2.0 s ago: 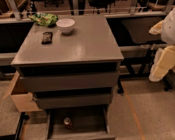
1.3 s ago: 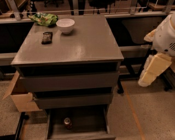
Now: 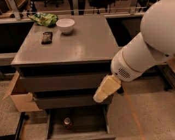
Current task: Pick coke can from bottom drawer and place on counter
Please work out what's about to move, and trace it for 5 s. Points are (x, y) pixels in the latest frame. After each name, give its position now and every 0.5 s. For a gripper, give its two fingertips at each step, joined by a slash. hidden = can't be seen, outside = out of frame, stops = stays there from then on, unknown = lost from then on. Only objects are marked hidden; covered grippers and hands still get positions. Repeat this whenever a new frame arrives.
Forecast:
robot gripper: (97, 100)/(112, 63) (94, 111)/(108, 76) (91, 119)/(105, 86) (92, 119)/(105, 92) (92, 117)/(104, 93) (92, 118)/(102, 96) (91, 126)/(100, 104) (86, 127)/(95, 108) (84, 128)/(93, 109) (82, 128)/(89, 111) (78, 130)/(85, 114)

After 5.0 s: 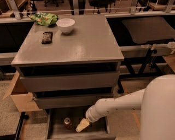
red coke can: (68, 124) (68, 124) (68, 124) (68, 124) (68, 124) (68, 124) (68, 124) (68, 124) (68, 123) (69, 123) (72, 121)
robot gripper: (78, 130)/(85, 114) (72, 133)/(79, 117) (71, 133)/(77, 117) (69, 133)/(76, 117) (68, 133)/(74, 117) (65, 133)/(72, 117) (64, 133)/(71, 118) (63, 132)/(70, 119) (64, 129)/(68, 120) (66, 127)/(70, 120) (70, 125)/(73, 118)

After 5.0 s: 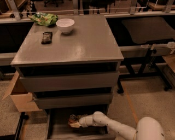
red coke can: (72, 121) (73, 120) (73, 119) (73, 118) (73, 118) (72, 116) (72, 112) (72, 105) (72, 99) (72, 92) (72, 85)
robot gripper: (70, 125)/(73, 118) (72, 124)/(74, 116) (71, 123)/(74, 116) (71, 122)/(74, 114) (71, 122)/(74, 113) (71, 121)/(73, 111) (70, 118)/(73, 106) (71, 112)/(73, 99) (71, 105)/(73, 91) (72, 99)/(73, 84) (71, 92)/(72, 77)

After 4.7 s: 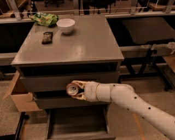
red coke can: (72, 89) (72, 83) (71, 76) (71, 64) (70, 52) (70, 41) (71, 37) (72, 36) (74, 37) (75, 39) (77, 40)
robot gripper: (72, 97)/(73, 82) (71, 90)/(72, 75) (71, 84)/(72, 68) (71, 72)/(71, 56) (71, 61)/(70, 43) (71, 50)/(71, 33) (71, 44)/(72, 29) (72, 42)/(73, 29) (73, 42)/(75, 30) (74, 43)/(76, 31) (75, 43)/(78, 32)

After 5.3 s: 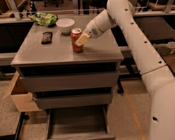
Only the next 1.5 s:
robot gripper: (75, 44)/(78, 33) (75, 44)/(77, 33) (74, 48)/(77, 31) (73, 52)/(77, 30)

